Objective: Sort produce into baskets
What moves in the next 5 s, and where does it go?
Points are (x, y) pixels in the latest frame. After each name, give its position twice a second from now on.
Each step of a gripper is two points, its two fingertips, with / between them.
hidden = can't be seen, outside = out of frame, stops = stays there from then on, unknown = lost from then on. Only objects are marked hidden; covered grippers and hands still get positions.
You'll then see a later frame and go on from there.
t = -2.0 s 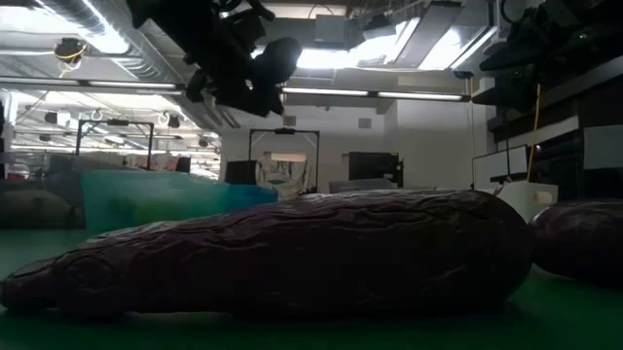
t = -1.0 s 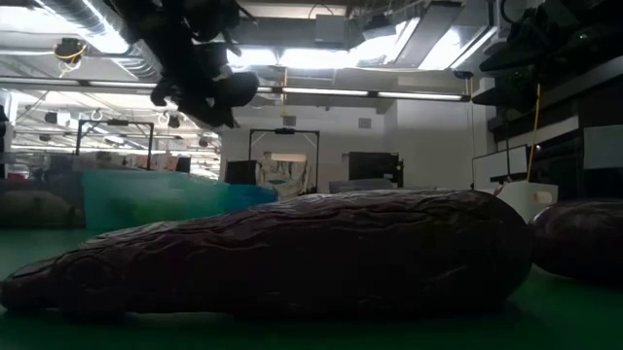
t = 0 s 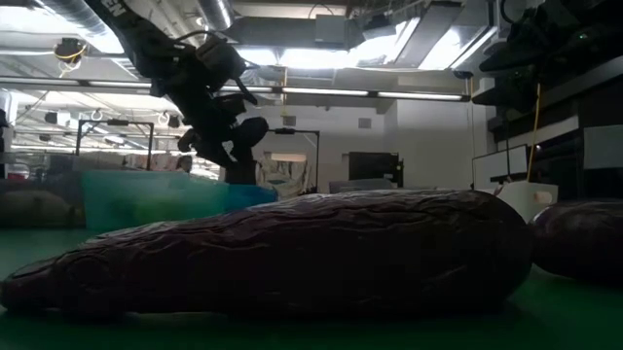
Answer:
robot's left gripper: (236, 170)/(254, 169) (319, 103)/(327, 90) (414, 120)/(420, 108) (480, 157)/(489, 150) (494, 192)/(502, 191) (488, 205)/(494, 206) (503, 238)/(511, 241) (503, 239)/(508, 240) (496, 176)/(501, 170) (383, 165)/(388, 163) (266, 163)/(272, 167)

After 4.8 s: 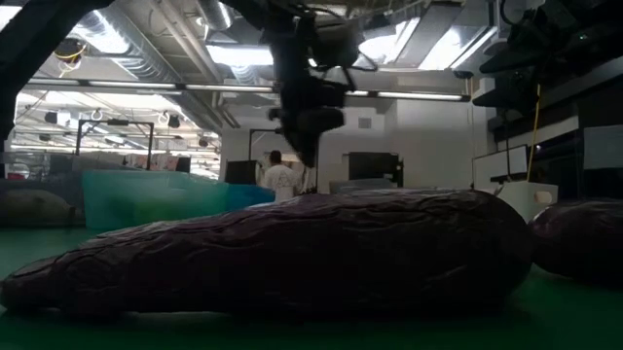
robot's left gripper: (305, 164)/(310, 166) (236, 171)/(243, 174) (235, 175)/(252, 179) (355, 105)/(366, 92) (456, 111)/(474, 101) (530, 145)/(553, 139) (566, 149)/(591, 144) (600, 190)/outside (597, 235)/outside (599, 238)/(614, 237) (603, 219)/(617, 215)

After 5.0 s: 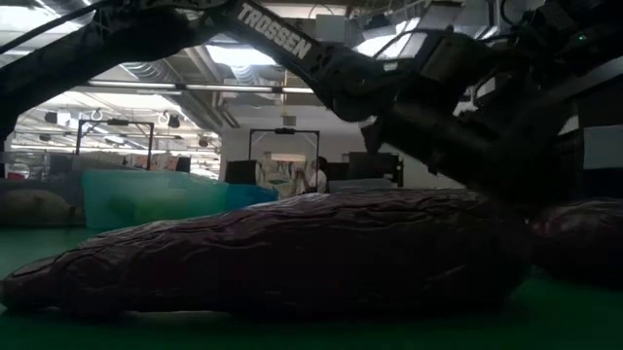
white garlic bulb: hidden (476, 121) (322, 121) (180, 122) (103, 132) (82, 160) (60, 199) (56, 207) stops
robot's left gripper: (603, 219)/(617, 215) (488, 123)/(492, 115) (314, 152)/(313, 147) (182, 125)/(188, 125) (100, 147)/(113, 148) (88, 155)/(108, 158) (218, 116)/(239, 97) (341, 102)/(362, 86) (482, 101)/(510, 91) (562, 114)/(600, 107) (609, 145)/outside

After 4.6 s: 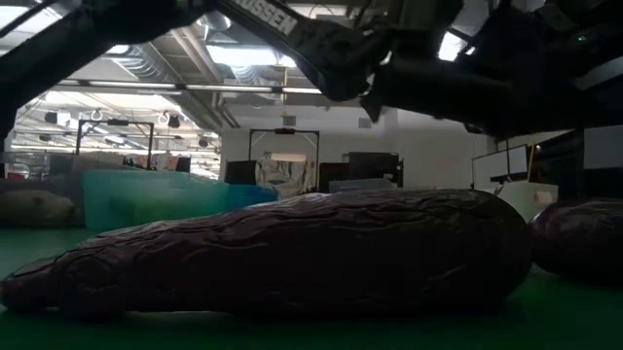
beige garlic bulb: hidden hidden hidden hidden hidden hidden hidden hidden hidden (476, 184) (398, 166)
robot's left gripper: (585, 118)/outside (612, 165)/outside outside (612, 216)/outside (618, 230)/outside outside outside (597, 196)/(597, 196) (528, 180)/(528, 180) (464, 159)/(464, 159) (390, 148)/(390, 148)

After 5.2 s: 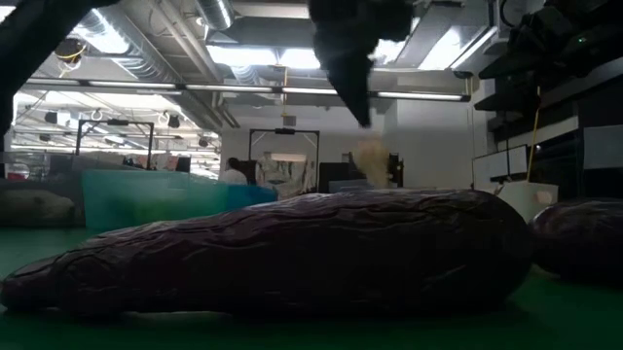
beige garlic bulb: (372, 159) (276, 132) (190, 113) (144, 121) (109, 137) (101, 162) (83, 193) (78, 205) stops
robot's left gripper: (364, 126)/(364, 126) (285, 71)/(285, 71) (196, 91)/(196, 91) (147, 96)/(147, 96) (116, 108)/(116, 108) (106, 133)/(106, 133) (95, 158)/(95, 158) (101, 160)/(108, 164) (204, 101)/(213, 92) (323, 96)/(340, 83) (410, 123)/(439, 111)

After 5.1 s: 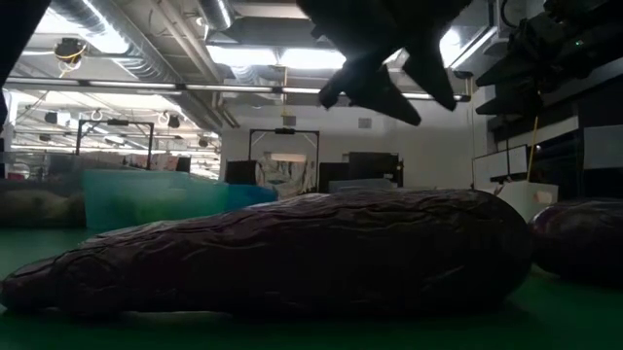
red chili pepper: hidden hidden hidden hidden hidden hidden (269, 65) (259, 83) (244, 113) (232, 137) hidden
robot's left gripper: (420, 122)/(451, 108) (447, 162)/(489, 148) (472, 215)/(521, 199) (489, 232)/(526, 219) (502, 224)/(510, 221) (457, 150)/(462, 148) (328, 78)/(331, 77) (237, 52)/(240, 53) (230, 84)/(233, 84) (241, 141)/(244, 141) (246, 171)/(250, 171)

